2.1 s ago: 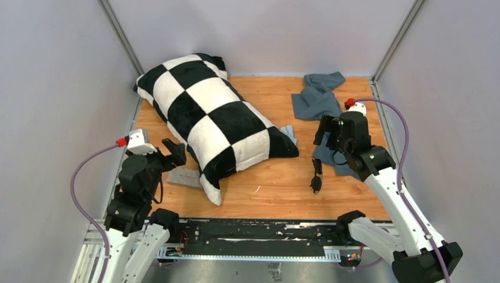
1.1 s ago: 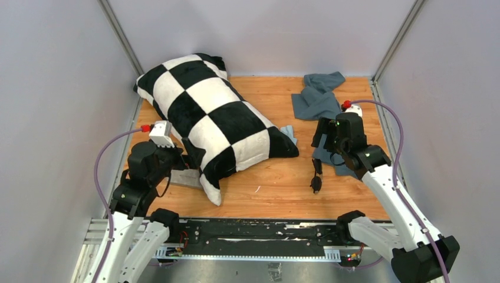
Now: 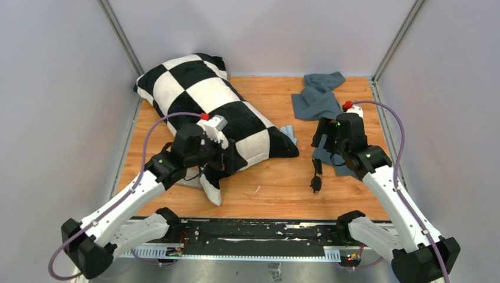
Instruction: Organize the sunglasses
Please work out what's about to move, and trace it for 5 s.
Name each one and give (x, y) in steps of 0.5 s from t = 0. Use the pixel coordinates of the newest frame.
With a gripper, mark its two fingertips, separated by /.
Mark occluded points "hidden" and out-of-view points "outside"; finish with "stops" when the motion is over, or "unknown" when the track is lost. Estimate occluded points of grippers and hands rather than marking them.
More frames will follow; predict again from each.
black and white checkered pillow: (209, 119) (209, 119) (209, 117) (209, 115) (208, 117) (208, 117) (208, 117) (208, 117) (208, 117) (208, 115) (216, 101)
small light blue cleaning cloth: (287, 136) (287, 136) (287, 135) (286, 132) (286, 134) (293, 142) (302, 154) (305, 158) stops
robot's left gripper: (231, 156)/(247, 163) (248, 151)/(265, 158) (248, 139)/(264, 139) (245, 136)/(260, 136) (239, 145)/(253, 149) (238, 143)/(251, 148) (237, 147)/(251, 151) (211, 151)/(231, 154) (216, 172)/(233, 174) (222, 161)/(241, 162) (258, 120)/(274, 121)
robot's right gripper: (315, 137)/(338, 143) (314, 138)/(338, 144) (309, 141)/(331, 145) (290, 121)/(307, 130) (273, 109)/(285, 121) (273, 121)/(286, 132) (290, 138)/(306, 149) (299, 124)/(316, 131) (303, 134)/(322, 139) (303, 136)/(322, 142) (306, 141)/(326, 146)

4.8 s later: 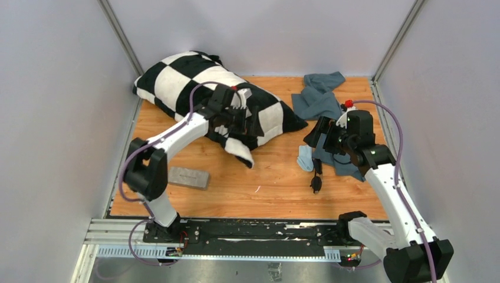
grey glasses case with green lining: (188, 177) (188, 177) (188, 177) (188, 177) (188, 177) (192, 177) (208, 174) (250, 169) (260, 196) (255, 205) (254, 208)
robot's left gripper: (246, 133)/(262, 134) (261, 107)/(276, 110) (211, 145)/(233, 145) (182, 182)/(202, 168) (181, 184)/(198, 167) (187, 186)/(200, 171) (204, 181)/(220, 173) (241, 167)/(251, 168) (246, 165)/(248, 166) (234, 169)/(242, 170) (232, 207)/(243, 209)
robot's right gripper: (305, 139)/(324, 144) (310, 145)/(330, 149) (309, 143)/(329, 148) (306, 144)/(325, 149) (305, 147)/(324, 151) (304, 149)/(324, 152) (302, 151)/(321, 155) (285, 150)/(295, 154) (281, 155)/(290, 158) (282, 170)/(297, 169) (273, 193)/(290, 185)

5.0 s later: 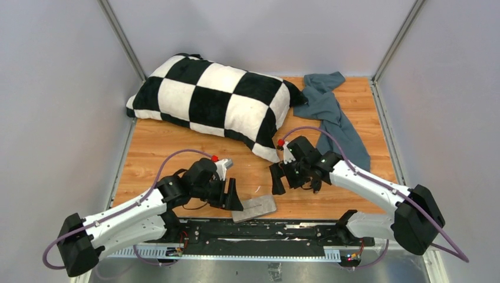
grey glasses case with green lining: (254, 208) (255, 208) (257, 199) (257, 199) (256, 199) (251, 200) (250, 201) (252, 200) (255, 184) (269, 160) (278, 147)
robot's left gripper: (232, 206)/(243, 208) (242, 228)/(253, 232) (233, 194)/(247, 196) (234, 179)/(251, 179) (220, 196)/(237, 190) (217, 200)/(235, 192) (233, 200)/(255, 197) (246, 197)/(266, 196) (246, 185)/(262, 183) (266, 158)/(278, 157) (278, 142)/(284, 138)
robot's right gripper: (273, 193)/(290, 185) (276, 188)/(295, 180) (276, 147)/(296, 149) (281, 151)/(300, 150) (269, 196)/(284, 193) (244, 200)/(257, 199) (277, 171)/(295, 171) (285, 172)/(305, 173) (288, 167)/(307, 171) (284, 150)/(290, 155) (285, 133)/(283, 137)

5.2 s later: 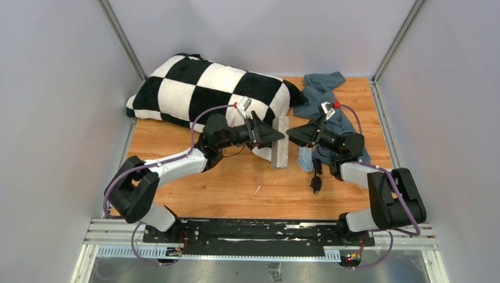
grey glasses case with green lining: (280, 141) (281, 141) (281, 141) (279, 141) (277, 140) (276, 120) (275, 109) (275, 110) (276, 115) (275, 121) (273, 126)
robot's left gripper: (281, 140)/(284, 136) (284, 138)/(283, 133) (283, 140)/(283, 134) (281, 141)/(282, 134) (279, 140)/(278, 132) (276, 117)/(272, 109) (274, 108)/(270, 99) (272, 111)/(269, 102) (272, 115)/(270, 106) (272, 122)/(272, 113) (274, 124)/(274, 116)
robot's right gripper: (287, 130)/(282, 134) (287, 126)/(281, 129) (284, 126)/(279, 130) (281, 127)/(277, 131) (280, 125)/(276, 131) (280, 100)/(273, 108) (277, 89)/(270, 99) (278, 92)/(271, 103) (278, 97)/(272, 108) (278, 106)/(275, 115) (280, 112)/(280, 120)

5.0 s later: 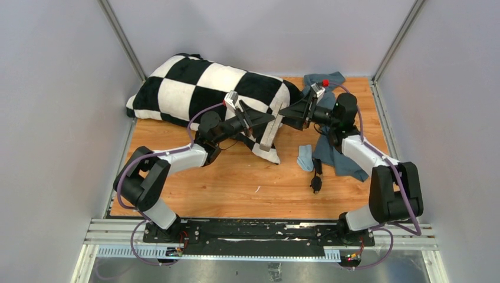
grey glasses case with green lining: (273, 126) (272, 125) (269, 118) (267, 118) (267, 118) (266, 117) (266, 120) (267, 120) (269, 117) stops
robot's left gripper: (273, 124)/(274, 116) (273, 123)/(273, 115) (270, 115)/(269, 107) (269, 117)/(267, 109) (267, 119)/(266, 110) (267, 118)/(264, 108) (268, 122)/(267, 114) (269, 123)/(265, 115) (268, 119)/(264, 112) (267, 119)/(265, 113) (268, 122)/(266, 118)
robot's right gripper: (280, 112)/(280, 120) (283, 111)/(280, 121) (278, 119)/(277, 126) (270, 129)/(272, 132) (264, 128)/(266, 131) (264, 125)/(264, 129) (264, 129)/(264, 132) (274, 126)/(270, 133) (282, 117)/(274, 127) stops

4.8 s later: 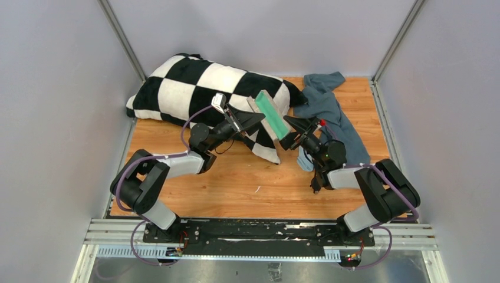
grey glasses case with green lining: (270, 116) (271, 119) (270, 120) (275, 119) (275, 124) (261, 160) (248, 181) (246, 178) stops
robot's left gripper: (267, 120)/(265, 115) (268, 125)/(267, 122) (267, 127)/(266, 127) (271, 124)/(266, 125) (270, 129)/(267, 127) (254, 164)/(256, 163) (238, 185)/(248, 183) (237, 179)/(249, 179) (225, 166)/(244, 167) (223, 166)/(244, 165) (228, 171)/(242, 172)
robot's right gripper: (283, 117)/(272, 128) (286, 119)/(276, 130) (286, 118)/(275, 129) (281, 124)/(277, 129) (304, 116)/(300, 126) (325, 127)/(338, 136) (323, 150)/(338, 156) (312, 155)/(328, 158) (311, 156)/(327, 159) (305, 158)/(321, 160) (304, 157)/(319, 160)

